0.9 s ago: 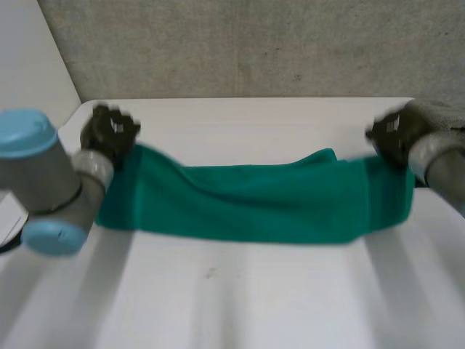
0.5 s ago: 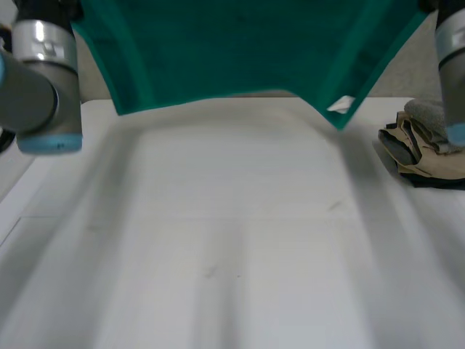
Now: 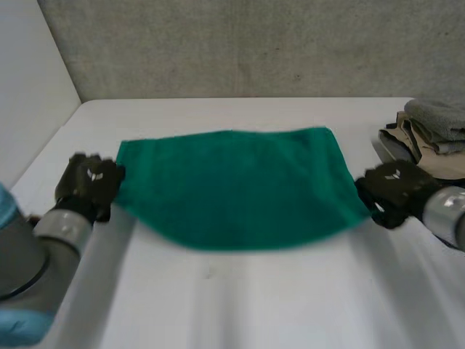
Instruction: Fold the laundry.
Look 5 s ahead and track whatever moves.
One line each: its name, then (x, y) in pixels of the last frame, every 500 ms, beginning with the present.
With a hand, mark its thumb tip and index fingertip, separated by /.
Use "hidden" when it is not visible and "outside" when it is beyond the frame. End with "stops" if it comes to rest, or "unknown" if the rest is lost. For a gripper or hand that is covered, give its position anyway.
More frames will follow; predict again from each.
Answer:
green towel: (240, 188) (251, 209) (252, 201) (252, 193) (283, 198) (301, 207) (270, 205) (249, 205) (238, 206) (232, 207) (232, 207)
left robot hand: (116, 190)/(121, 172) (118, 185)/(124, 172) (132, 180)/(138, 158) (146, 175)/(152, 143) (137, 178)/(147, 131) (133, 186)/(147, 127) (158, 194)/(174, 132) (176, 199)/(195, 136) (172, 186)/(187, 119) (181, 198)/(193, 134) (204, 224)/(218, 164)
right robot hand: (373, 211)/(360, 189) (392, 205)/(373, 183) (388, 210)/(373, 186) (383, 215)/(373, 189) outside outside outside (304, 234)/(289, 183) (267, 214)/(246, 155) (248, 213)/(227, 154) (256, 233)/(240, 182)

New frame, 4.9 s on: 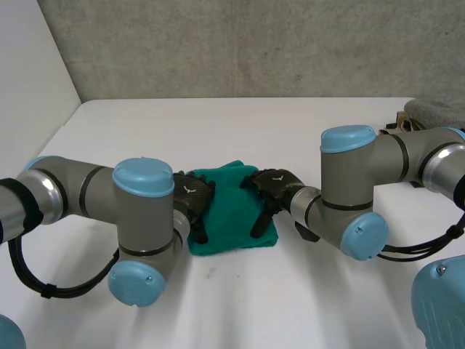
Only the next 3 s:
green towel: (232, 207) (232, 207) (226, 199) (238, 186) (348, 117) (440, 69) (445, 108)
left robot hand: (203, 240)/(212, 184) (210, 161)/(242, 86) (217, 170)/(254, 95) (223, 177)/(264, 101) (224, 176)/(265, 97) (225, 178)/(267, 98) (227, 185)/(268, 105)
right robot hand: (255, 234)/(242, 185) (259, 230)/(232, 169) (251, 224)/(229, 180) (260, 204)/(244, 173) (310, 158)/(294, 129) outside outside

